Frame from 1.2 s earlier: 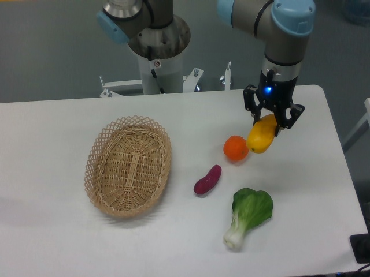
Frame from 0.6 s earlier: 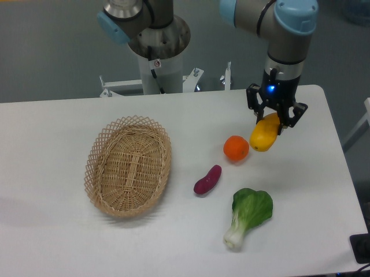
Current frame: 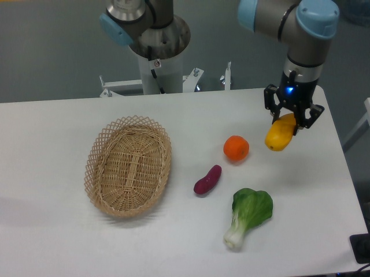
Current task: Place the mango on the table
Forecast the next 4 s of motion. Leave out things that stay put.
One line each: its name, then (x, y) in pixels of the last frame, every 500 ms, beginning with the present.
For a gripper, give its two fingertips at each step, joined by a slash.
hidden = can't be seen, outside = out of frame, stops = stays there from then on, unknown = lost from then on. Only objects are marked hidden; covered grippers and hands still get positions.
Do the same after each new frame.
yellow mango: (280, 132) (295, 147) (295, 163) (287, 171) (282, 173) stops
gripper: (291, 132)/(280, 126) (304, 145)/(293, 140) (308, 164)/(298, 159) (294, 171)/(284, 166) (297, 172)/(277, 162) (309, 170)/(280, 156) (330, 163)/(298, 150) (342, 136)/(310, 122) (348, 117)/(319, 101)

